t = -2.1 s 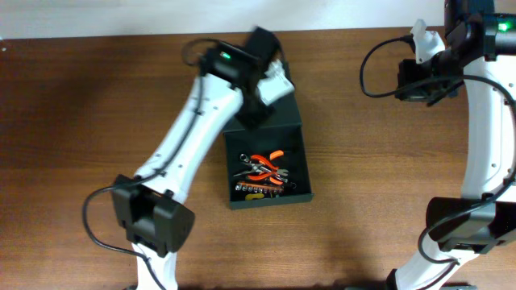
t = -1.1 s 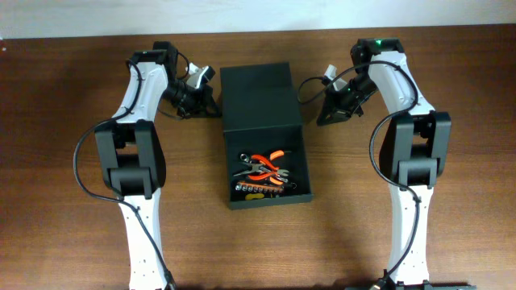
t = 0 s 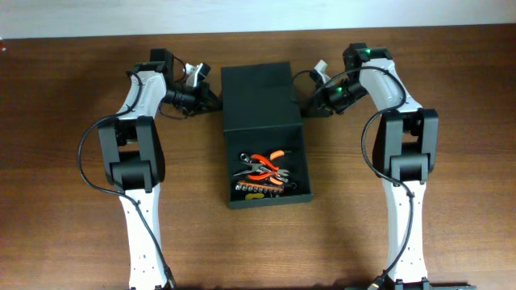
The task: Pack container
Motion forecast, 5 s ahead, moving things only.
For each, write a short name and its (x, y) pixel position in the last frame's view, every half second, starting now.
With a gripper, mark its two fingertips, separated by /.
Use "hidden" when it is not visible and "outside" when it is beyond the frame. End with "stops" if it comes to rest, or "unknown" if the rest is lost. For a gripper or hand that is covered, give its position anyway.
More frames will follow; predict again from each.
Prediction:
dark green hinged box: (264, 135) (264, 126) (272, 118) (272, 156) (269, 168) stops
robot's left gripper: (227, 103)/(227, 103) (238, 88)/(238, 88) (243, 70)/(243, 70) (250, 53)/(250, 53) (187, 45)/(187, 45) (137, 77)/(137, 77) (113, 110)/(113, 110) (114, 111)/(114, 111) (123, 152)/(123, 152) (133, 204)/(182, 213) (133, 204)/(182, 213)
robot's right gripper: (297, 112)/(297, 112) (293, 111)/(293, 111) (309, 83)/(310, 83) (329, 62)/(331, 62) (352, 76)/(357, 75) (319, 133)/(325, 130) (270, 181)/(277, 176) (274, 188)/(283, 181) (359, 130)/(381, 124) (386, 207)/(434, 208) (392, 209)/(442, 212)

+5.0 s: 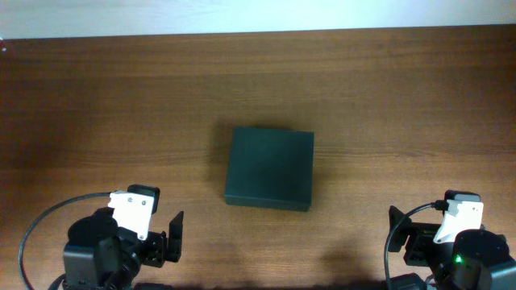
robot's left gripper: (133, 204)/(182, 213) (133, 204)/(182, 213) (133, 204)/(183, 214) (133, 205)/(183, 214) (133, 205)/(183, 214) (133, 205)/(183, 214) (120, 163)/(174, 168) (127, 176)/(174, 174) (127, 182)/(172, 177) (138, 180)/(181, 179) (138, 180)/(182, 179)
robot's right gripper: (392, 209)/(442, 212) (393, 209)/(443, 213) (382, 173)/(428, 176) (365, 178)/(409, 174) (361, 179)/(404, 173) stops

